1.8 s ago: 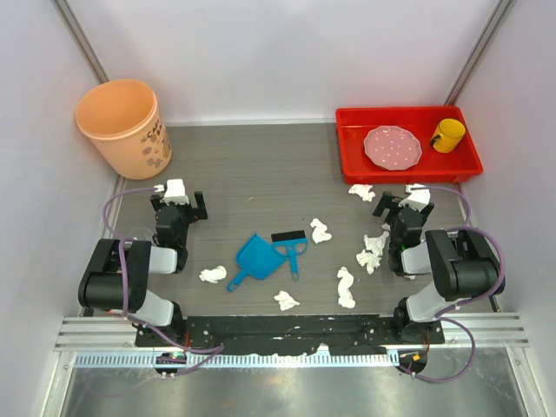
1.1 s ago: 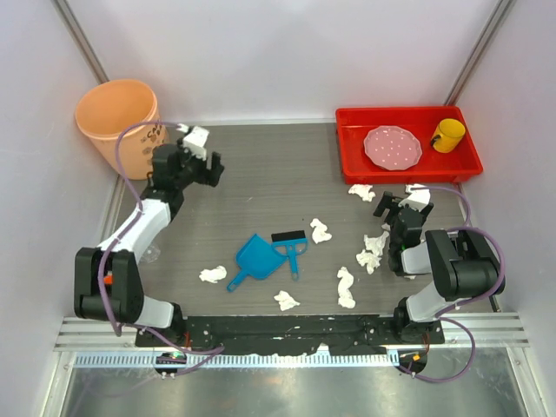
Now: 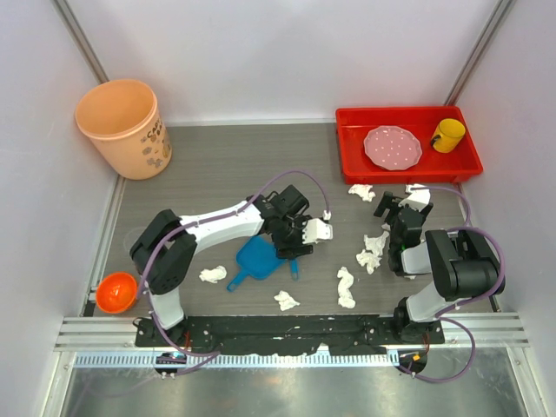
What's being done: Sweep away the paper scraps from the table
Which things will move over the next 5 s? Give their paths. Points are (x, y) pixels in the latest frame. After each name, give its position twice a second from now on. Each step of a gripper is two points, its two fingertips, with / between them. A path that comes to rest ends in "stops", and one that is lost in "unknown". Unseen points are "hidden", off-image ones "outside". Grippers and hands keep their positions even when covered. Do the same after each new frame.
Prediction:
blue hand brush: (290, 248) (291, 249) (291, 249) (292, 249) (293, 248) (286, 210) (258, 150) (255, 153) (255, 154) (256, 154) (273, 163)
robot's left gripper: (295, 242)/(295, 259) (307, 247)/(308, 261) (305, 248)/(307, 259) (302, 247)/(306, 256) (306, 254)/(306, 255) (304, 227)/(304, 227) (266, 131)/(267, 131) (258, 136)/(258, 136) (258, 136)/(258, 136) (259, 138)/(259, 138) (245, 152)/(267, 145)
robot's right gripper: (386, 198)/(412, 205) (386, 198)/(412, 205) (386, 198)/(412, 205) (386, 198)/(412, 205) (386, 198)/(412, 205) (387, 198)/(412, 205) (343, 135)/(368, 135) (258, 159)/(278, 153) (265, 152)/(275, 150) (267, 149)/(272, 148) (276, 159)/(277, 159)

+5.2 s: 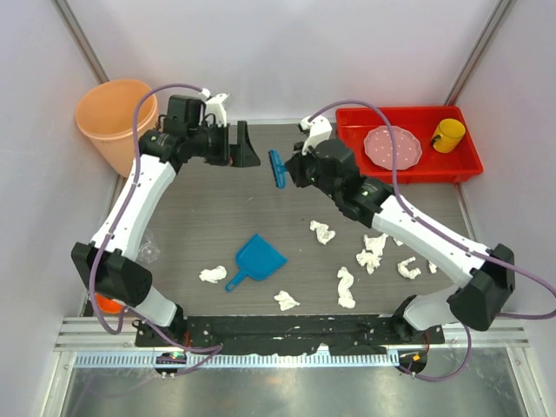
blue hand brush: (282, 169) (323, 172) (323, 173) (323, 174) (324, 174) (325, 173) (326, 175) (323, 175) (312, 181) (250, 220) (196, 274)
blue dustpan: (257, 261) (257, 261) (257, 261) (258, 260) (264, 256) (268, 254) (268, 254) (268, 254) (262, 238) (222, 172) (186, 154)
robot's left gripper: (236, 159)/(260, 161) (238, 266)/(247, 289) (233, 270)/(240, 295) (232, 270)/(238, 290) (234, 276)/(237, 286) (244, 245)/(249, 255) (235, 246)/(237, 271) (240, 247)/(242, 269) (241, 255)/(241, 257) (195, 187)/(197, 189) (164, 178)/(167, 180)
robot's right gripper: (287, 164)/(289, 164) (326, 169)/(328, 168) (327, 171)/(328, 171) (326, 171)/(328, 170) (327, 171)/(328, 170) (329, 171)/(331, 170) (330, 173)/(332, 173) (329, 174)/(331, 173) (328, 174)/(330, 174) (256, 215)/(257, 214) (196, 260)/(197, 259)

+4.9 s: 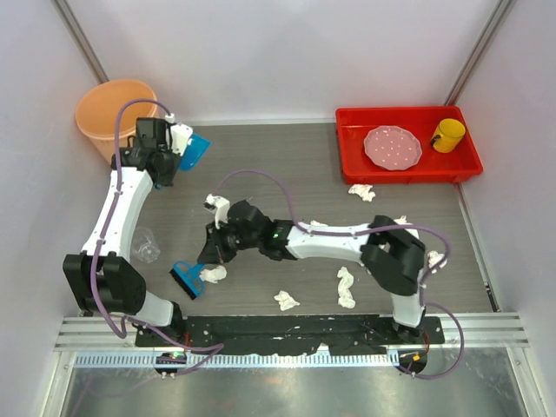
blue hand brush: (190, 276) (229, 258) (292, 232) (333, 221) (327, 221) (303, 223) (287, 216) (293, 210) (298, 209) (299, 217) (296, 221)
blue dustpan: (186, 154) (192, 162) (219, 193) (236, 242) (248, 254) (254, 244) (256, 232) (217, 175) (178, 125) (137, 107) (97, 92)
white paper scrap: (213, 275) (240, 267) (292, 251) (292, 251) (285, 248) (272, 243) (262, 232) (223, 175) (182, 125) (142, 114) (94, 98)
white paper scrap: (322, 232) hidden (322, 232) (322, 232) (307, 231) (280, 228) (257, 222) (216, 169) (174, 124) (134, 111) (89, 93)
robot's left gripper: (165, 178)/(168, 179) (168, 183)/(170, 184) (190, 206)/(192, 208) (207, 257)/(208, 260) (224, 265)/(224, 268) (234, 261)/(235, 263) (230, 245)/(231, 247) (200, 191)/(202, 192) (163, 154)/(166, 154) (131, 141)/(134, 141) (89, 136)/(93, 136)
robot's right gripper: (200, 259)/(201, 259) (245, 237)/(246, 237) (296, 219)/(297, 218) (344, 198)/(346, 198) (322, 218)/(323, 218) (289, 230)/(290, 230) (296, 207)/(297, 207) (306, 199)/(308, 199) (306, 202)/(307, 202) (306, 210)/(308, 209) (306, 213)/(307, 213)

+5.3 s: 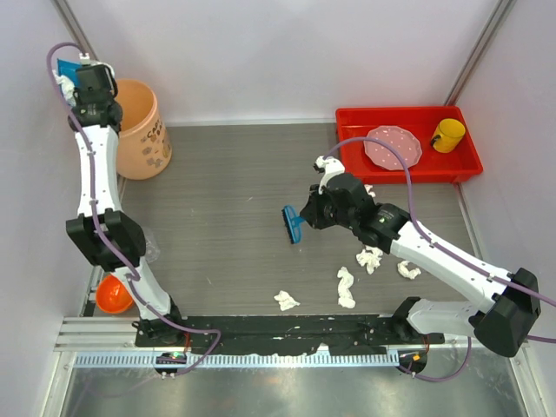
blue hand brush: (295, 223) (294, 227) (293, 228) (291, 229) (289, 231) (288, 231) (287, 231) (287, 231) (287, 231) (287, 230) (282, 239)
blue dustpan: (74, 84) (92, 96) (100, 97) (102, 100) (103, 101) (102, 99) (102, 101) (118, 81) (145, 86) (169, 91) (170, 88)
peach waste bucket: (125, 129) (125, 129) (125, 128) (125, 128) (125, 128) (125, 128) (125, 129) (128, 128) (145, 126) (160, 123) (160, 123)
white paper scrap: (66, 88) (93, 99) (103, 105) (104, 112) (102, 115) (103, 112) (100, 120) hidden hidden (155, 102) hidden
white paper scrap: (63, 82) (87, 89) (99, 95) (99, 107) (100, 114) (101, 110) (97, 118) hidden hidden hidden hidden
robot's left gripper: (83, 125)/(87, 125) (85, 128)/(87, 130) (81, 118)/(82, 120) (89, 118)/(92, 119) (93, 131)/(95, 134) (83, 117)/(84, 120) (82, 131)/(84, 134) (109, 121)/(112, 123) (142, 125)/(145, 124) (171, 115)/(171, 113) (170, 110)/(171, 108)

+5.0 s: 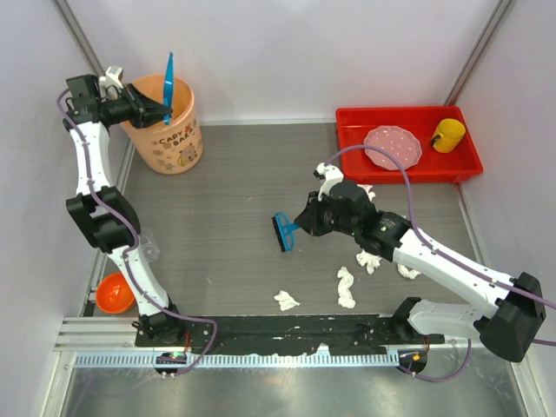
blue hand brush: (286, 231) (261, 301) (304, 272) (345, 225) (368, 200) (374, 199) (359, 224) (362, 230) (347, 229) (330, 219) (322, 205)
blue dustpan: (169, 86) (183, 111) (200, 163) (217, 185) (230, 211) (245, 241) (255, 251) (267, 239) (283, 225) (286, 217) (283, 208)
white paper scrap: (287, 301) (287, 300) (305, 276) (336, 237) (335, 235) (335, 235) (335, 235) (337, 233) (328, 231) (311, 223) (293, 213)
white paper scrap: (362, 192) (362, 192) (362, 192) (362, 192) (362, 192) hidden hidden (319, 219) (316, 216) (304, 210) (288, 204)
large white paper scrap: (372, 252) hidden (372, 252) (372, 252) (372, 252) (372, 252) (372, 252) (372, 252) (357, 243) (339, 231) (329, 222)
robot's left gripper: (172, 112)/(172, 110) (173, 144)/(176, 144) (182, 185)/(185, 185) (196, 209)/(199, 211) (203, 224)/(205, 226) (218, 245)/(219, 247) (228, 254)/(229, 257) (239, 242)/(240, 245) (258, 220)/(258, 223) (267, 224)/(267, 227) (260, 217)/(261, 220)
robot's right gripper: (297, 222)/(298, 221) (266, 294)/(267, 292) (298, 265)/(299, 263) (334, 208)/(335, 207) (361, 193)/(362, 192) (359, 198)/(360, 197) (329, 221)/(329, 219) (353, 195)/(354, 195) (349, 218)/(351, 218) (317, 206)/(318, 206) (322, 198)/(323, 198)

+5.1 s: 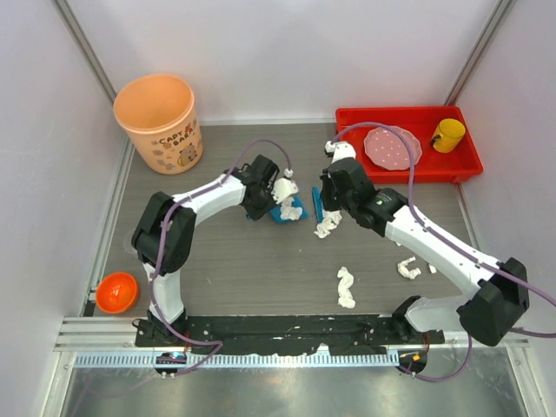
blue hand brush: (321, 203) (329, 199) (329, 203) (326, 207) (323, 211) (321, 212) (303, 207) (308, 210) (332, 217) (355, 220) (378, 223)
blue dustpan: (282, 208) (253, 150) (195, 94) (161, 79) (148, 82) (141, 73) (136, 61) (168, 88) (208, 137) (234, 185) (261, 232)
white paper scrap: (291, 212) (257, 153) (198, 100) hidden hidden hidden hidden hidden hidden hidden hidden
white paper scrap: (287, 203) (254, 145) (196, 91) hidden hidden hidden hidden hidden hidden hidden hidden
large white paper scrap: (328, 222) (328, 222) (328, 222) (328, 222) (328, 222) (328, 222) (328, 222) (328, 222) (331, 221) (336, 221) (340, 220)
large white paper scrap: (400, 231) hidden hidden hidden hidden hidden (400, 231) (400, 231) (398, 231) (393, 231) (389, 231)
robot's left gripper: (257, 214)/(259, 217) (232, 175)/(234, 176) (186, 116)/(190, 117) (133, 116)/(137, 117) (130, 110)/(132, 113) (126, 92)/(127, 94) (126, 97)/(128, 99) (145, 112)/(149, 114) (215, 191)/(218, 193) (230, 229)/(232, 231) (240, 247)/(242, 250)
robot's right gripper: (324, 196)/(325, 195) (333, 191)/(335, 191) (332, 198)/(334, 198) (333, 201)/(334, 201) (330, 205)/(331, 204) (327, 205)/(329, 205) (321, 203)/(323, 202) (317, 191)/(318, 191) (339, 196)/(340, 196) (411, 205)/(413, 205) (386, 210)/(388, 210)

